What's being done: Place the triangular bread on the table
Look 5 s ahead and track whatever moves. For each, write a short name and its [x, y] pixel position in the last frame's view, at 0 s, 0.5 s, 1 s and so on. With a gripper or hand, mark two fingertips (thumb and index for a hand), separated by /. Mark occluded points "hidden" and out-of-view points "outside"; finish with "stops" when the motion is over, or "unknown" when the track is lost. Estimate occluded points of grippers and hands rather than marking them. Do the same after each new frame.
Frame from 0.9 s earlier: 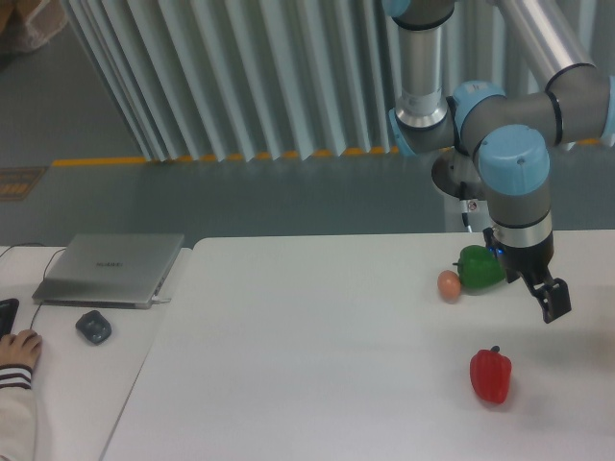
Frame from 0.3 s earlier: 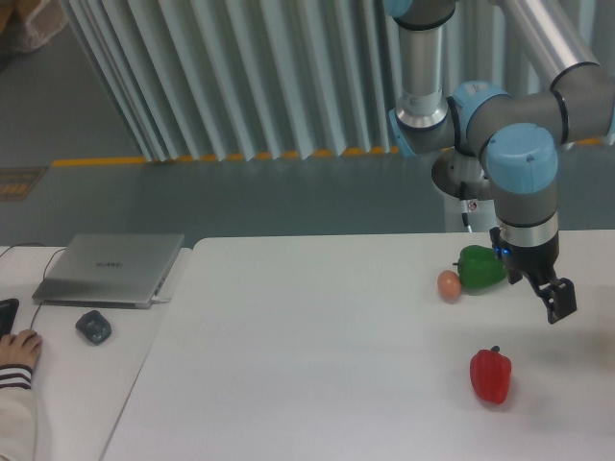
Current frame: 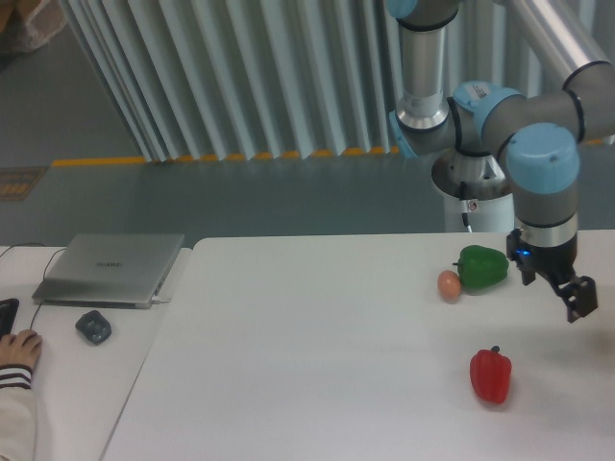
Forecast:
gripper: [567, 320]/[525, 286] outside/[570, 289] outside outside outside outside outside outside outside outside outside

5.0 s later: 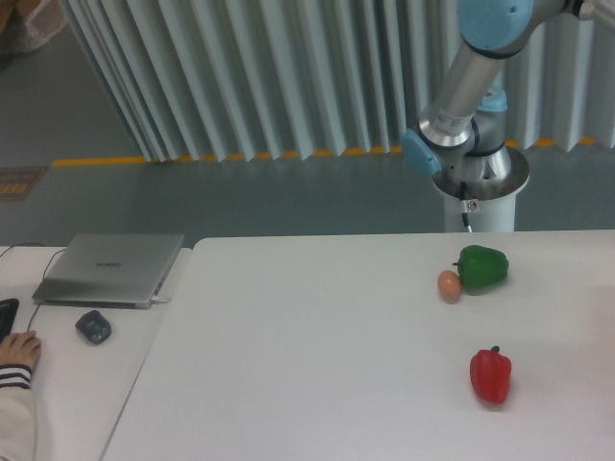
human hand: [6, 337]/[25, 333] [4, 338]/[23, 333] [3, 338]/[22, 333] [2, 344]/[10, 338] outside outside outside outside outside outside outside
gripper: outside outside outside outside outside outside outside outside outside [571, 310]/[561, 305] [537, 325]/[525, 319]

